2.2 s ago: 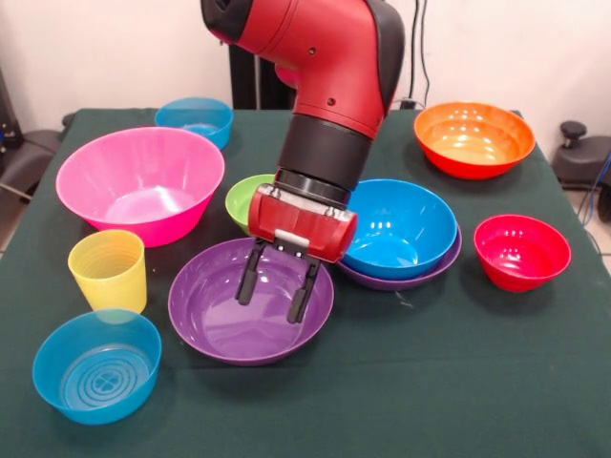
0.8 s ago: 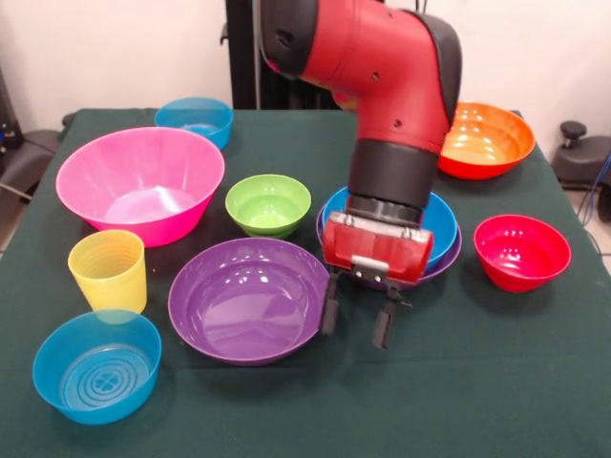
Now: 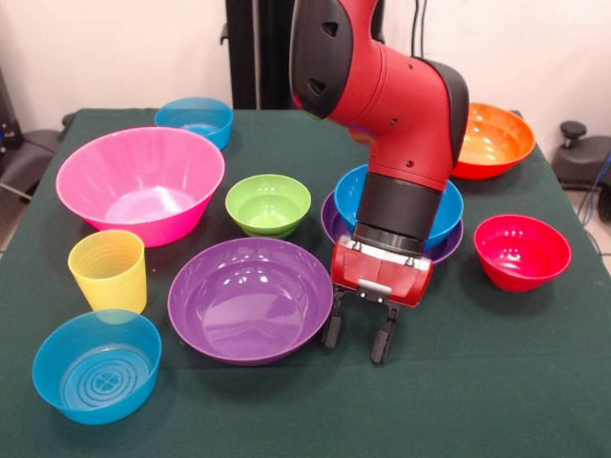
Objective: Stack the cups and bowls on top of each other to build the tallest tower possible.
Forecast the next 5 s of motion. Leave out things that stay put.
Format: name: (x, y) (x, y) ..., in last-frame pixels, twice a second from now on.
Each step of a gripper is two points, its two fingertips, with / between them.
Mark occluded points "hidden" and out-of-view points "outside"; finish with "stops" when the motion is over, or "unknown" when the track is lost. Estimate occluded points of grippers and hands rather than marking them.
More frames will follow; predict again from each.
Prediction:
purple bowl: (250, 302) (248, 301) (238, 298) (234, 297) (234, 297) (234, 297) (234, 297) (234, 297) (234, 297) (232, 296) (222, 294)
glossy blue bowl: (399, 210) (399, 211) (399, 211) (399, 211) (399, 211) (399, 211) (399, 211) (399, 211) (400, 207) (399, 199) (394, 196)
gripper: (372, 360)/(336, 348) (369, 356)/(334, 344) (364, 329)/(327, 317) (371, 314)/(333, 301) (387, 316)/(349, 304) (378, 314)/(341, 300) (367, 302)/(330, 288) (349, 299)/(312, 283) (313, 309)/(281, 292) (296, 321)/(265, 304) (278, 318)/(276, 317)

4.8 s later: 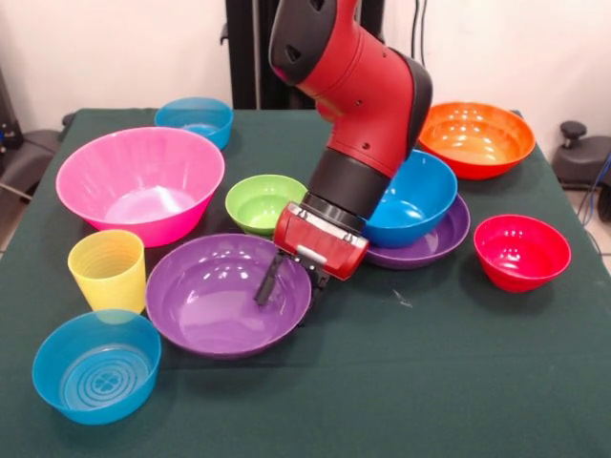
purple bowl: (228, 296) (213, 292) (204, 294) (205, 246) (198, 191) (177, 126) (215, 93) (331, 90) (416, 90) (447, 91) (484, 100)
yellow cup: (110, 275) (100, 273) (92, 271) (76, 283) (58, 300) (40, 323) stops
translucent blue bowl: (97, 366) (93, 369) (84, 374) stops
large pink bowl: (140, 186) (140, 186) (140, 186) (138, 182) (135, 176) (133, 167) stops
small green bowl: (268, 207) (268, 207) (268, 207) (279, 201) (288, 197) stops
gripper: (291, 320)/(269, 309) (273, 321)/(271, 320) (267, 322)/(265, 321) (267, 302)/(266, 301) (232, 200)/(232, 200) (210, 129)/(210, 129) (258, 92)/(258, 92) (408, 82)/(408, 82) (512, 75)/(512, 75) (526, 80)/(526, 80) (565, 92)/(565, 92)

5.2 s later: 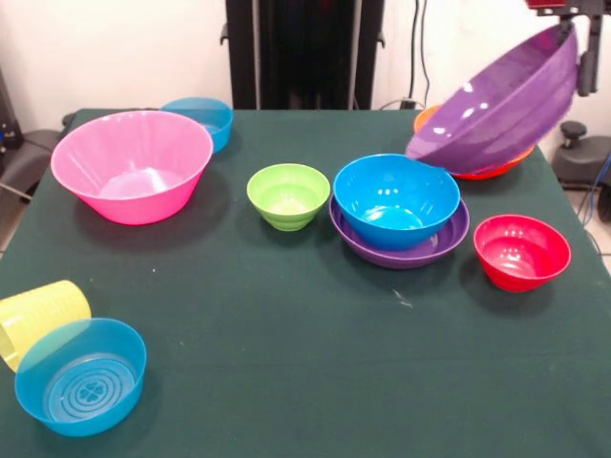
purple bowl: (496, 103) (537, 121) (517, 153) (490, 156) (492, 141) (516, 146) (503, 161) (473, 176) (454, 187) (464, 190) (483, 188)
gripper: (588, 95)/(588, 95) outside (596, 151)/(596, 151) (559, 156)/(559, 156) (566, 126)/(566, 126) (605, 137)/(605, 137) (577, 160)/(577, 160) (533, 177)/(533, 177) (517, 191)/(517, 191) (528, 193)/(528, 193) (550, 190)/(550, 190)

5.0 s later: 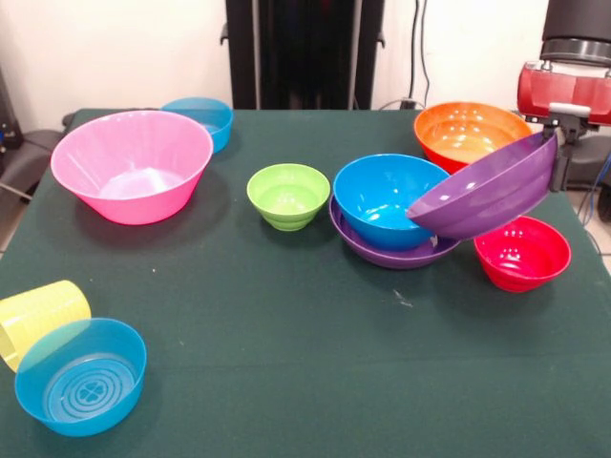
purple bowl: (485, 188) (482, 189) (475, 203) (515, 218) (529, 222) (531, 227) (522, 225) (521, 226) (524, 227) (529, 229) (529, 229)
purple bowl: (399, 219) (399, 219) (399, 219) (401, 220) (397, 230) (385, 237) stops
glossy blue bowl: (396, 202) (396, 202) (402, 200) (413, 205) (406, 214) (378, 223) stops
gripper: (550, 190)/(550, 190) (548, 192)/(548, 192) (547, 213)/(547, 213) (587, 233)/(587, 233) (596, 234)/(595, 234) (600, 246)/(561, 235) (580, 250)/(544, 238) (581, 253)/(544, 240) (600, 242)/(561, 230) outside/(602, 194) outside

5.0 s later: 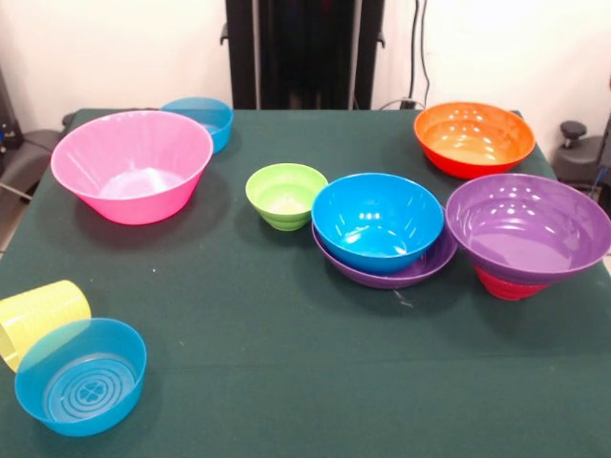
gripper: outside outside outside outside outside outside (473, 4)/(404, 10) (511, 21)/(435, 30) outside (520, 14)/(443, 19) (494, 36)/(419, 40)

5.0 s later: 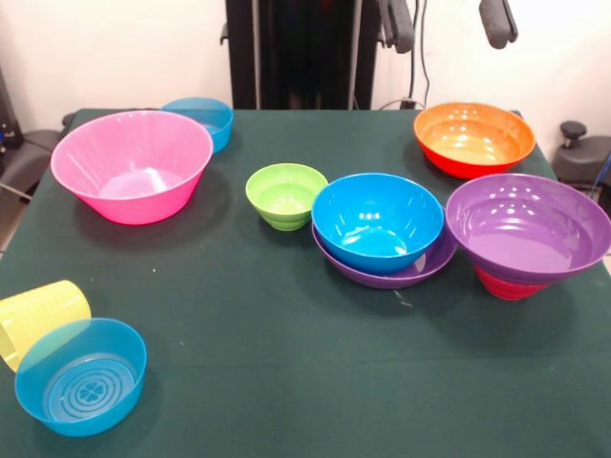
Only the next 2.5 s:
gripper: (496, 36)/(421, 40) (480, 57)/(415, 62) (453, 109)/(396, 115) (455, 139)/(405, 146) (468, 148)/(419, 156) (467, 148)/(420, 156)

